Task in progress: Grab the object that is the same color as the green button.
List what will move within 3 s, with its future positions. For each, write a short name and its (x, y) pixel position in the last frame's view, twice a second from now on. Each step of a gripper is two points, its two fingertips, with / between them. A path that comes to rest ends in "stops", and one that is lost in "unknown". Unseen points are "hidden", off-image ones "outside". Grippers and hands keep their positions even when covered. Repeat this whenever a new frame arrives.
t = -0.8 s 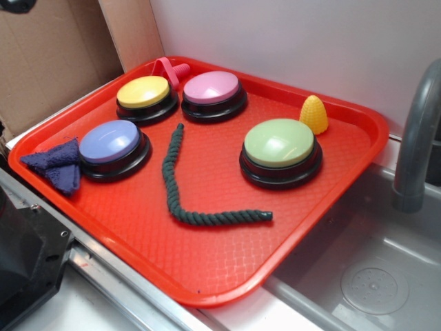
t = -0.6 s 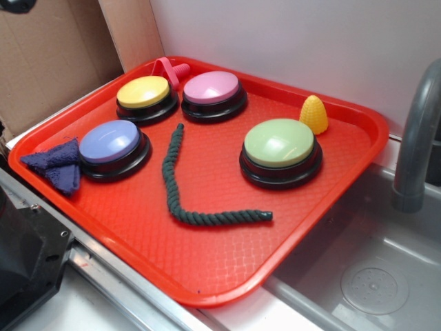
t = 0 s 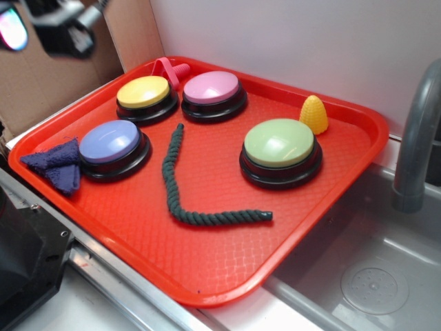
dark green rope: (176, 208) (176, 208) (176, 208) (176, 208) (171, 208) (155, 199) (136, 179)
robot's right gripper: (19, 48)/(72, 53) (86, 128)/(149, 129) (131, 173)/(188, 171) (141, 192)/(193, 187) (160, 192)/(186, 189) (154, 181)/(170, 180) (124, 103)/(138, 108)

